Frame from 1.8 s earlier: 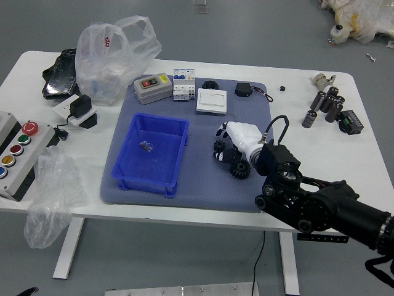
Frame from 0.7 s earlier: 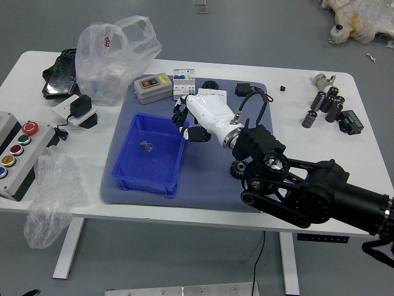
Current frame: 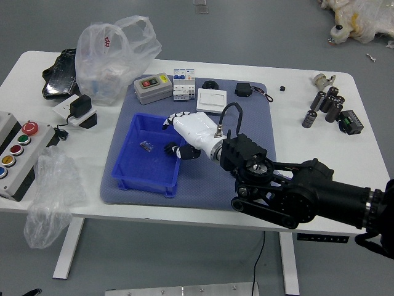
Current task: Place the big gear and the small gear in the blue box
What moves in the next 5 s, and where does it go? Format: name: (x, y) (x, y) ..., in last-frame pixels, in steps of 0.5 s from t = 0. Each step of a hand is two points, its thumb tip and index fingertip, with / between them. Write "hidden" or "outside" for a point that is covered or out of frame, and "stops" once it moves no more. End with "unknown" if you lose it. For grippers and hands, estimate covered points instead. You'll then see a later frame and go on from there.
small black gear: (171, 149) (157, 142) stops
big black gear: (240, 169) (240, 169) (240, 169) (240, 169) (240, 169) (240, 169) (238, 163) (232, 169) (229, 184) (228, 189) (228, 189)
white and black robot hand: (173, 148)/(164, 128) (183, 137)/(175, 114) (237, 142)/(245, 112) (243, 179)/(250, 150) (238, 179)/(242, 151) (235, 179)/(235, 152) (235, 171)/(232, 149) (219, 142)/(215, 124) (208, 124)/(204, 106) (223, 123)/(221, 101) (252, 147)/(254, 121)

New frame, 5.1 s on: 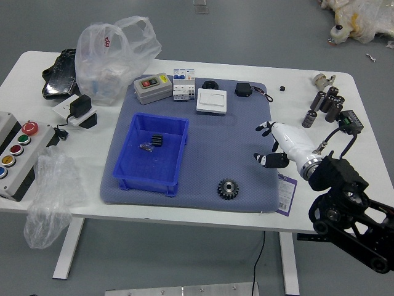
big black gear: (228, 189) (228, 189) (228, 189) (228, 189) (228, 189) (228, 189) (228, 189) (229, 182) (232, 155) stops
white and black robot hand: (254, 155)/(256, 129) (241, 161)/(241, 135) (250, 178)/(252, 149) (252, 171)/(255, 143) (256, 170)/(259, 142) (258, 159)/(263, 130) (271, 144)/(279, 117) (287, 131)/(298, 104) (277, 132)/(285, 106) (243, 146)/(246, 120) (230, 162)/(231, 132)
human hand: outside outside outside outside outside outside outside (238, 172)/(245, 194) (240, 150)/(244, 161) outside outside

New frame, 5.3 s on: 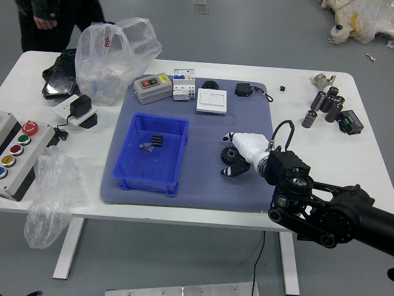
big black gear: (231, 155) (230, 157) (222, 141) (176, 134) (146, 151) (142, 175) stops
white and black robot hand: (222, 172)/(223, 139) (222, 169)/(222, 146) (217, 151)/(215, 133) (175, 147)/(167, 124) (150, 158)/(137, 131) (150, 170)/(136, 139) (182, 117)/(176, 95) (232, 70)/(234, 55) (303, 90)/(307, 69) (309, 103)/(313, 84) (286, 89)/(294, 83)

